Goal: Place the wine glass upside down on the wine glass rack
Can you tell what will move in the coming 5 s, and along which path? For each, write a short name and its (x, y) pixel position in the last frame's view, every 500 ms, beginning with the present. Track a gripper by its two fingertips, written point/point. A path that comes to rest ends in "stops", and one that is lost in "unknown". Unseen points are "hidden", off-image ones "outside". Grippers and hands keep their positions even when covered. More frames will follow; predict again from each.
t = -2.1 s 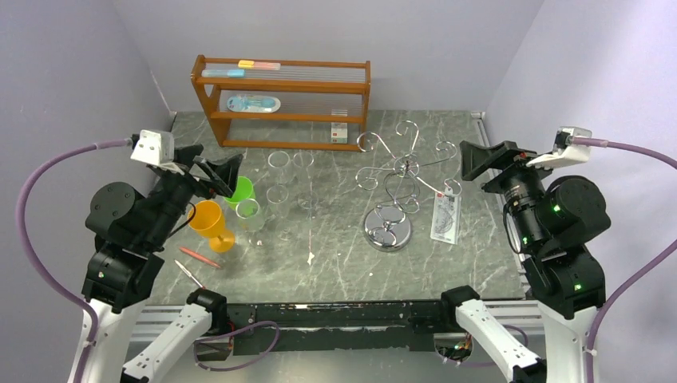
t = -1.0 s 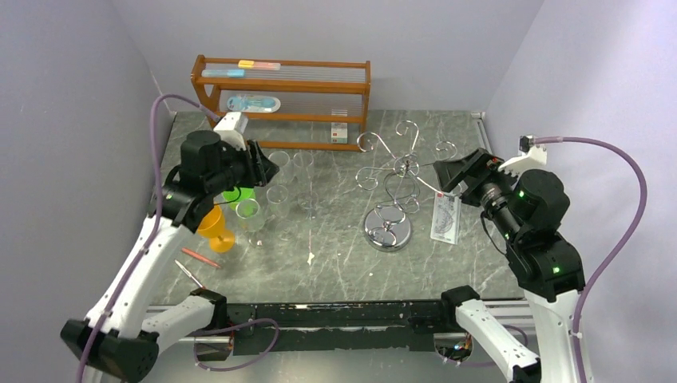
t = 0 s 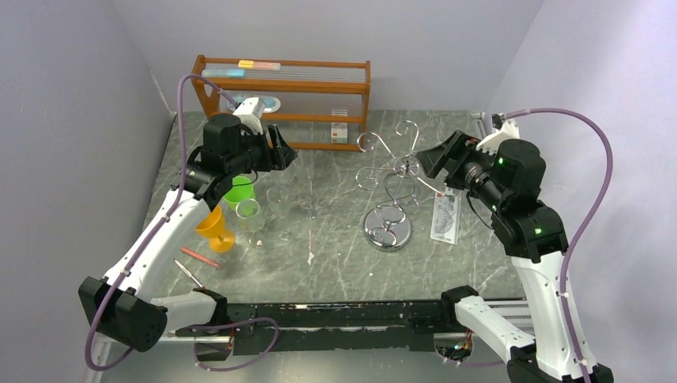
chrome wine glass rack: (399, 187) (399, 187) (398, 187) (394, 184) (389, 179) (384, 173) stops
clear wine glass: (305, 180) (305, 180) (305, 180) (305, 180) (305, 180) (305, 180) (305, 180) (304, 180) (304, 180) (303, 173) (278, 126)
robot's left gripper: (278, 152)/(297, 154) (278, 156)/(297, 157) (276, 157)/(295, 158) (274, 158)/(294, 159) (275, 157)/(294, 158) (276, 156)/(295, 157) (282, 156)/(301, 156) (286, 152)/(303, 151) (294, 159)/(302, 159) (297, 161)/(298, 161) (260, 122)/(261, 122)
robot's right gripper: (419, 154)/(443, 161) (403, 156)/(422, 157) (391, 160)/(405, 159) (396, 154)/(408, 153) (387, 147)/(399, 144) (383, 141)/(394, 139) (381, 140)/(392, 138) (388, 118)/(411, 116) (392, 133)/(412, 131) (393, 131)/(412, 130) (380, 120)/(401, 122)

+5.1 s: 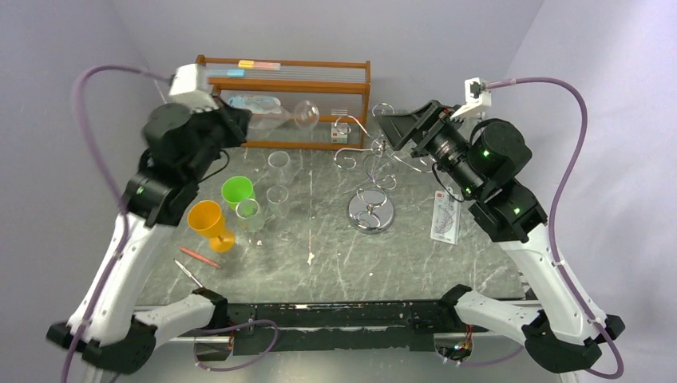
clear wine glass: (274, 117) (293, 63) (320, 68) (322, 71) (325, 74) (341, 90) (364, 130) (357, 161) (333, 177) (324, 185) (315, 190)
robot's left gripper: (248, 112)/(249, 112) (252, 74)/(253, 74) (282, 76)/(282, 76) (283, 84)/(283, 84) (282, 90)/(281, 90) (264, 119)/(270, 119) (253, 123)/(271, 141) (312, 144)/(318, 168) (325, 155)/(326, 177) (334, 170)/(335, 183) (332, 173)/(332, 175)
robot's right gripper: (377, 116)/(397, 118) (344, 85)/(351, 95) (335, 63)/(333, 81) (324, 60)/(320, 70) (325, 64)/(323, 69) (338, 79)/(341, 83) (357, 139)/(364, 130) (335, 177)/(339, 165) (318, 193)/(321, 181) (310, 201)/(313, 189) (311, 196)/(315, 186)

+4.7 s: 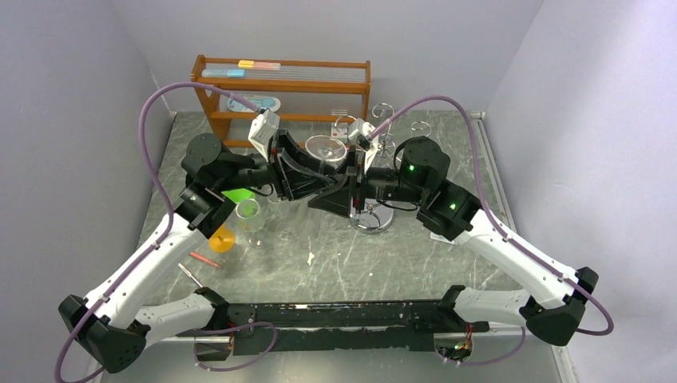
clear wine glass: (322, 187) (311, 191) (302, 190) (316, 174) (331, 162) (341, 164) (342, 161) (342, 159) (339, 151) (335, 154) (337, 159)
robot's left gripper: (333, 173)/(334, 183) (326, 178)/(326, 180) (312, 170)/(313, 172) (329, 155)/(330, 157) (342, 147)/(343, 149) (355, 149)/(356, 151) (359, 147)/(360, 148) (361, 143)/(362, 144) (356, 132)/(357, 134) (348, 133)/(350, 135) (350, 139)/(353, 143)
robot's right gripper: (310, 201)/(313, 189) (315, 199)/(323, 182) (353, 177)/(367, 157) (369, 160)/(385, 147) (378, 158)/(394, 145) (379, 157)/(395, 144) (379, 156)/(395, 144) (374, 159)/(390, 147) stops

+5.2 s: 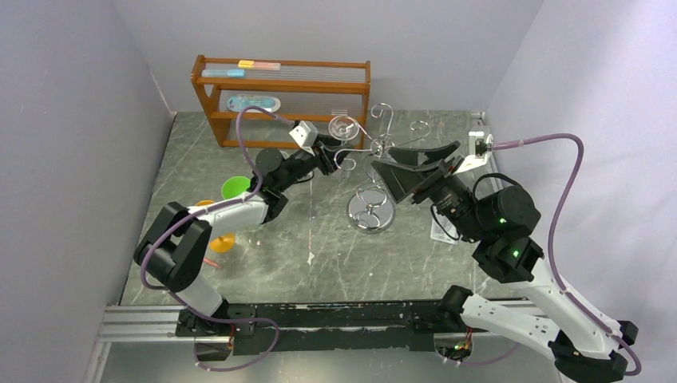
clear wine glass: (279, 212) (279, 212) (279, 212) (279, 212) (279, 212) (266, 192) (243, 157) (237, 116) (284, 92) (307, 95) (313, 94)
robot's left gripper: (348, 138)/(355, 146) (326, 146)/(338, 154) (290, 157)/(307, 161) (281, 193)/(292, 198) (286, 201)/(293, 204) (286, 200)/(287, 201) (243, 151)/(245, 152) (210, 113)/(212, 114) (258, 104)/(259, 105) (277, 109)/(277, 109) (265, 111)/(265, 112)
robot's right gripper: (375, 160)/(390, 148) (378, 159)/(394, 149) (382, 160)/(398, 153) (379, 160)/(396, 154) (378, 161)/(395, 155) (378, 163)/(393, 157) (376, 160)/(390, 156) (363, 147)/(374, 150) (355, 130)/(361, 132) (340, 104)/(342, 108) (337, 80)/(335, 80)

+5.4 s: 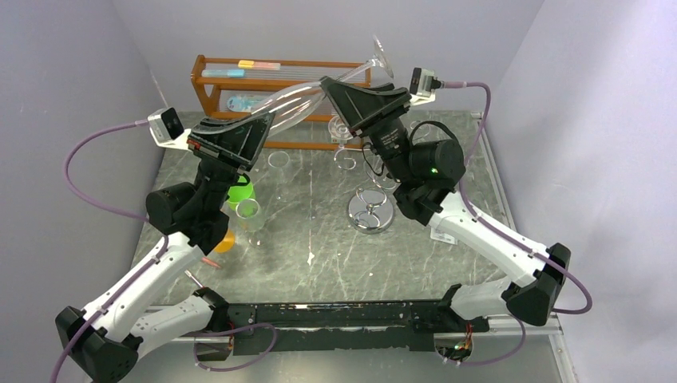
clear wine glass: (314, 93) (312, 98) (329, 102) (379, 132) (406, 171) (426, 182) (441, 187) (451, 182) (445, 177) (438, 173) (430, 180)
robot's left gripper: (270, 112)/(269, 113) (269, 117)/(269, 119) (262, 123)/(250, 143) (263, 137)/(270, 153) (272, 147)/(293, 159) (274, 151)/(298, 160) (275, 153)/(299, 161) (275, 153)/(299, 161) (274, 152)/(299, 162) (286, 156)/(308, 169) (302, 163)/(320, 177)
robot's right gripper: (325, 78)/(322, 77) (319, 79)/(318, 78) (329, 79)/(329, 78) (380, 116)/(383, 113) (398, 169)/(404, 165) (425, 175)/(434, 175) (447, 183)/(456, 184) (457, 178)/(465, 180) (439, 171)/(446, 172) (431, 164)/(439, 164) (420, 174)/(427, 172)

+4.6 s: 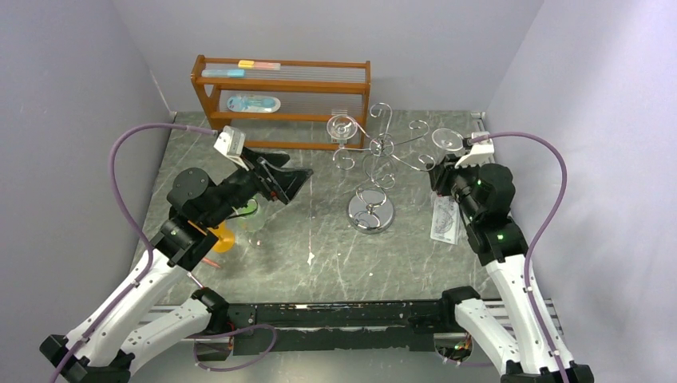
clear wine glass: (437, 172) (427, 182) (422, 185) (420, 188) (422, 190) (423, 191) (420, 190) (412, 189) (418, 186) stops
robot's left gripper: (288, 156)/(309, 169) (303, 164)/(321, 178) (311, 166)/(326, 181) (312, 166)/(327, 181) (312, 166)/(328, 181) (312, 166)/(327, 181) (309, 167)/(326, 180) (299, 162)/(320, 175) (264, 159)/(289, 163) (251, 190)/(276, 192) (256, 203)/(274, 204)
robot's right gripper: (430, 164)/(437, 163) (419, 175)/(426, 173) (413, 179)/(418, 176) (411, 185)/(417, 181) (417, 188)/(423, 185) (421, 182)/(428, 180) (418, 181)/(431, 178) (424, 187)/(445, 184) (466, 175)/(486, 182) (480, 142)/(496, 153) (472, 141)/(487, 151)

